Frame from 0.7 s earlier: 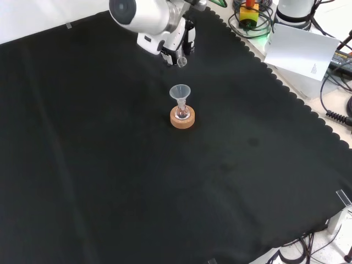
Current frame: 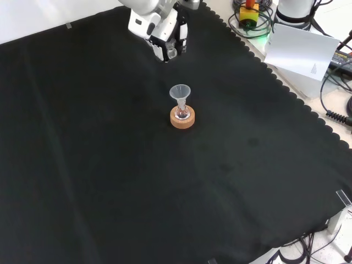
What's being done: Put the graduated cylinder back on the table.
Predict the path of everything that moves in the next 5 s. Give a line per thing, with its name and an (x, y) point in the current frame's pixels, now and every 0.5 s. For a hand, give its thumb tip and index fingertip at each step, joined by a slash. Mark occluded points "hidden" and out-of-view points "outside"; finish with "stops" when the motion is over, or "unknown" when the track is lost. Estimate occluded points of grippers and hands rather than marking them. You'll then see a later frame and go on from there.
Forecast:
clear glass graduated cylinder: (171, 50) (162, 56) (152, 62) (147, 66) (145, 68) (143, 70) (143, 73) stops
white five-fingered robot hand: (181, 53)/(166, 61) (171, 59)/(156, 64) (161, 64)/(145, 67) (155, 70)/(139, 71) (153, 73)/(137, 73) (151, 75)/(136, 75) (150, 77)/(135, 77) stops

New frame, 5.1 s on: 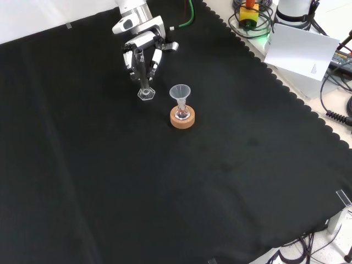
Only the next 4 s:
white five-fingered robot hand: (150, 79)/(136, 79) (150, 78)/(135, 78) (150, 77)/(134, 77) (150, 76)/(134, 76) (148, 75)/(132, 76) (149, 75)/(128, 77) (149, 72)/(124, 74) (151, 59)/(121, 59) (153, 41)/(119, 38)

